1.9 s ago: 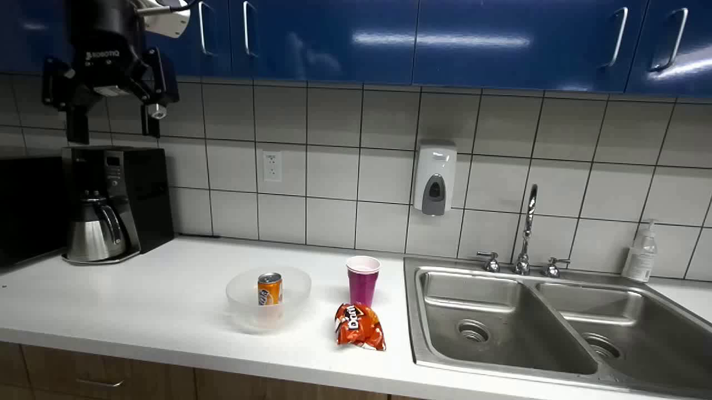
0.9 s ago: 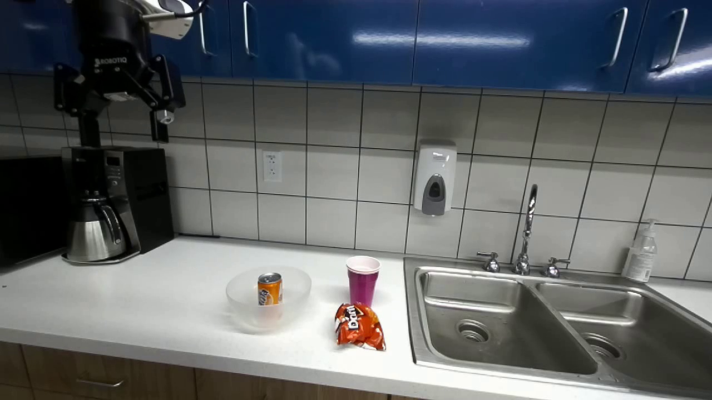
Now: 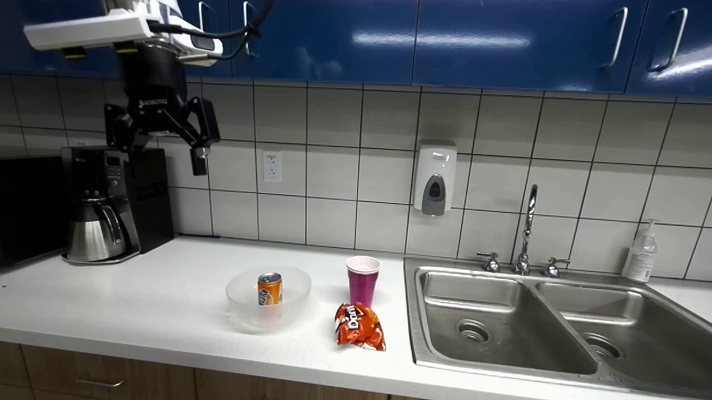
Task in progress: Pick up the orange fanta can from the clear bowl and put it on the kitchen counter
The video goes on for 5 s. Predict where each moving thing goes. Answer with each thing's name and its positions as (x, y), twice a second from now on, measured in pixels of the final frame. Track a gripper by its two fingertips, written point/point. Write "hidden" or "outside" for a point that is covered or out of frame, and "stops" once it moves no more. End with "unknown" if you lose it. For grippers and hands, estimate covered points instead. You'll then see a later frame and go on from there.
gripper: (202, 176)/(146, 179) (230, 200)/(178, 200) (254, 225)/(208, 223) (265, 247)/(222, 245) (274, 260)/(233, 258) (287, 270)/(247, 268) (288, 277)/(250, 276) (284, 282)/(247, 281) (282, 292)/(246, 292) (284, 295)/(249, 294) (287, 297)/(253, 297)

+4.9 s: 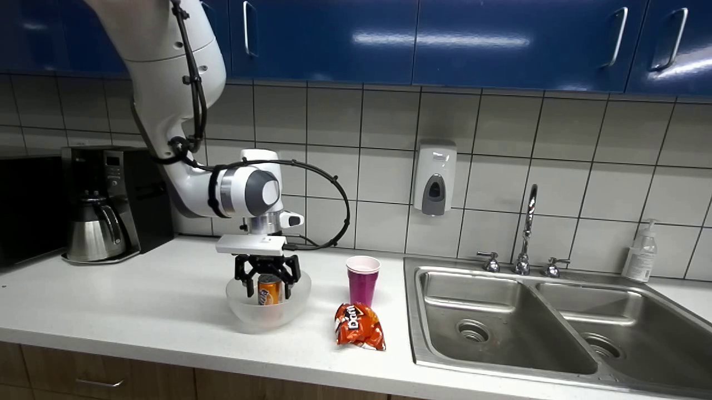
orange Fanta can: (270, 294) (271, 294) (272, 292) (274, 281) (268, 263) (247, 244) (213, 239) (192, 254) (187, 279) (188, 291) (190, 296)
gripper: (287, 297)/(252, 296) (287, 299)/(259, 298) (285, 298)/(262, 298) (287, 284)/(264, 284) (283, 264)/(260, 263) (264, 246)/(239, 247) (226, 238)/(200, 238) (204, 251)/(176, 252) (201, 281)/(174, 283) (203, 291)/(176, 292) (203, 295)/(177, 296)

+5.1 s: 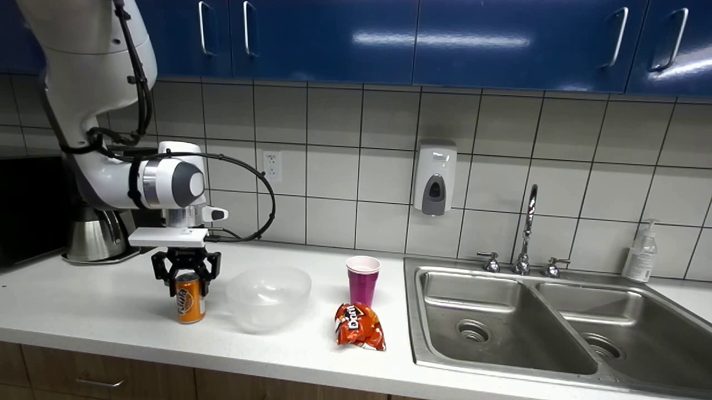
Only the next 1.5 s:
gripper: (205, 294)/(176, 295) (211, 281)/(173, 283) (210, 255)/(172, 255) (189, 227)/(145, 227)

